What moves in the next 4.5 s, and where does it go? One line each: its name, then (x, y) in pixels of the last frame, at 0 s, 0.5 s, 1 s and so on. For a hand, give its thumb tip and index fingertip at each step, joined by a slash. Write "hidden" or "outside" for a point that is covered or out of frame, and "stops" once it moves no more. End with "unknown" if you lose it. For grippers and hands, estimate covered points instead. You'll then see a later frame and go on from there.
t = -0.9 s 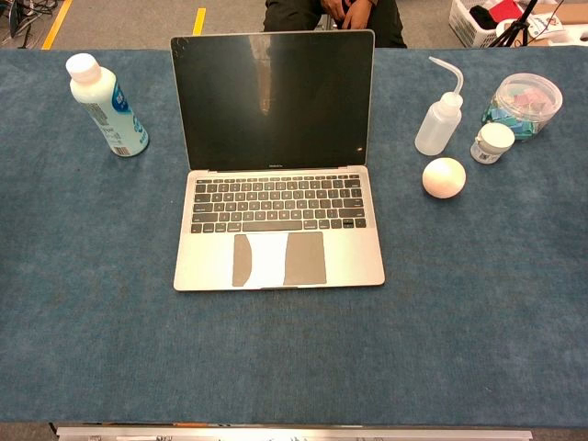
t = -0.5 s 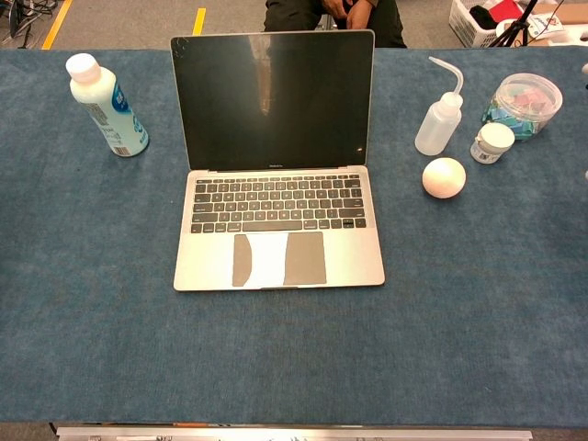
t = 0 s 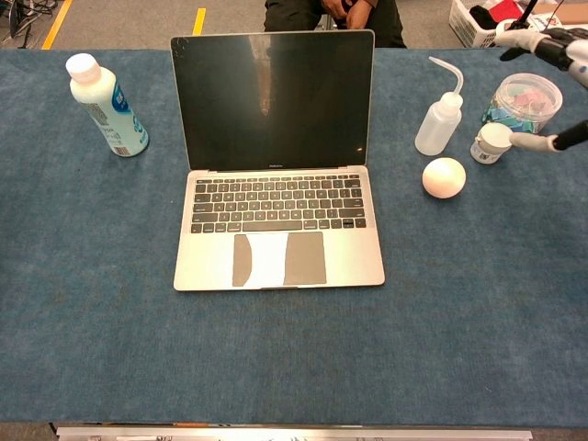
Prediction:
five-fingered robot hand: (512, 139)/(496, 40) (418, 96)/(401, 6) (368, 74)/(351, 0) (345, 85)/(324, 10) (353, 96)/(330, 17) (366, 101)/(342, 19) (366, 105)/(341, 22) (374, 101)/(351, 17) (437, 77)/(421, 4) outside
human hand on the left: (345, 9)/(345, 18) (338, 6)/(337, 17) (337, 4)/(337, 13) (334, 6)/(335, 17) (333, 8)/(334, 20) (334, 9)/(335, 21) (336, 10)/(336, 22) (336, 10)/(336, 22) (336, 10)/(335, 21) (338, 11)/(333, 27)
human hand on the right: (349, 11)/(346, 27) (344, 6)/(336, 16) (342, 3)/(334, 10) (344, 6)/(337, 16) (343, 9)/(336, 19) (343, 8)/(336, 19) (343, 9)/(336, 19) (343, 11)/(336, 20) (344, 12)/(336, 23) (343, 16)/(332, 30)

